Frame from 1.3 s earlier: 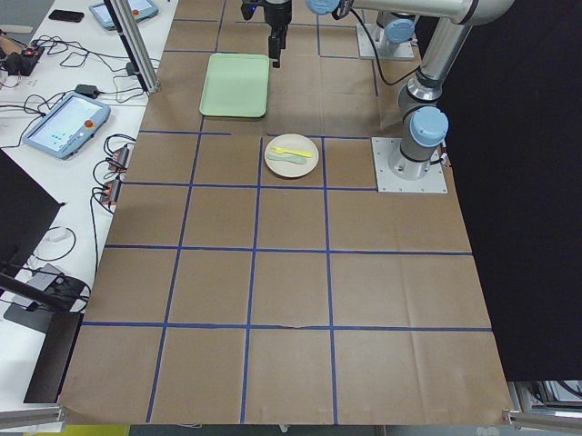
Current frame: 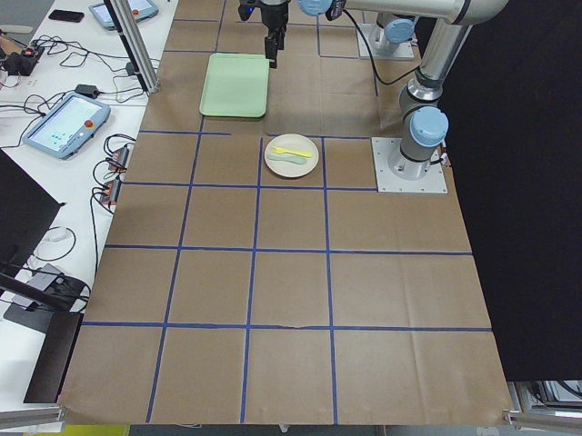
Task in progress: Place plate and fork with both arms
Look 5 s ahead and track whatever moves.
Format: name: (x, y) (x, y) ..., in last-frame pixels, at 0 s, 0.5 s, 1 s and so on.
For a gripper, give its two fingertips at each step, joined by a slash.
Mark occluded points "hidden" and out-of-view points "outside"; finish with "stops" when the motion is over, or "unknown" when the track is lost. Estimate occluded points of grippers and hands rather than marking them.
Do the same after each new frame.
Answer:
cream round plate: (292, 155) (292, 155) (292, 155) (292, 155) (292, 155) (292, 155) (292, 155) (292, 156) (293, 156) (291, 151) (287, 145)
robot's left gripper: (274, 69)/(281, 52) (274, 75)/(283, 59) (281, 112)/(288, 93) (289, 152)/(294, 132) (293, 173)/(298, 153) (292, 181)/(296, 161) (293, 181)/(295, 164) (294, 184)/(294, 166) (295, 185)/(295, 169) (295, 181)/(294, 171) (292, 171)/(292, 169)

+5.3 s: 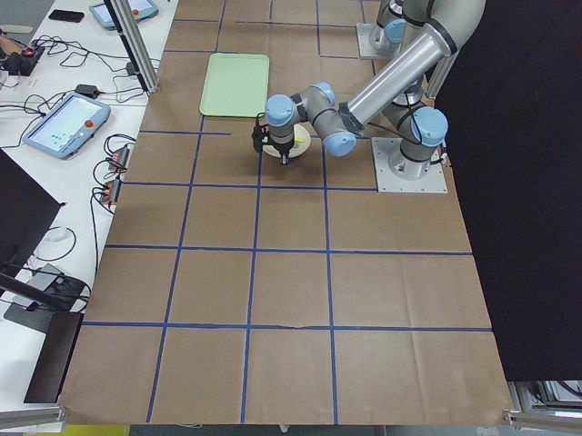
cream round plate: (286, 141) (267, 120) (248, 100) (232, 83) stops
yellow plastic fork: (286, 138) hidden hidden hidden hidden hidden hidden (231, 82) stops
pale green spoon: (282, 144) hidden hidden hidden hidden hidden hidden (229, 86) stops
robot's left gripper: (286, 158)/(285, 157) (265, 117)/(265, 116) (238, 100)/(238, 99) (233, 102)/(233, 101) (230, 100)/(230, 99) (232, 100)/(232, 85) (239, 80)/(240, 61) (264, 53)/(269, 36) (289, 60)/(294, 43) (294, 68)/(298, 51) (293, 69)/(298, 52)
robot's right gripper: outside outside outside outside outside outside outside outside outside (242, 19)/(244, 7) (237, 46)/(239, 33)

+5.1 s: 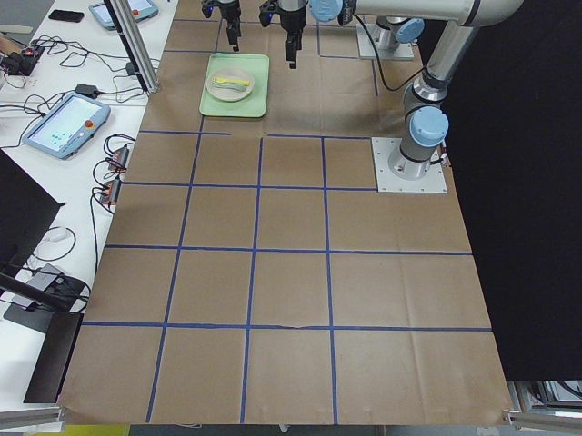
yellow plastic fork: (231, 82) (231, 82) (231, 82) (231, 82) (231, 82) (231, 82) (231, 82) (230, 81) (230, 81) (229, 75) (229, 66)
robot's right gripper: (237, 52)/(239, 39) (233, 67)/(235, 55) (234, 74)/(236, 65) (235, 78)/(236, 71) (235, 81)/(236, 74) (232, 84)/(233, 77) (232, 86)/(233, 79) (232, 86)/(233, 80) (231, 85)/(232, 82) (230, 81)/(230, 79) (230, 70)/(231, 68)

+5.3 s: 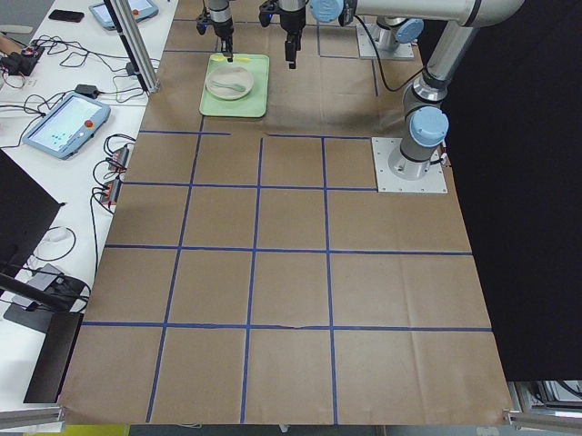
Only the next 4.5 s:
robot's right gripper: (231, 63)/(232, 60) (234, 51)/(234, 48) (239, 58)/(239, 56) (237, 63)/(238, 61) (235, 62)/(236, 56) (239, 41)/(241, 28) (259, 2)/outside outside outside outside

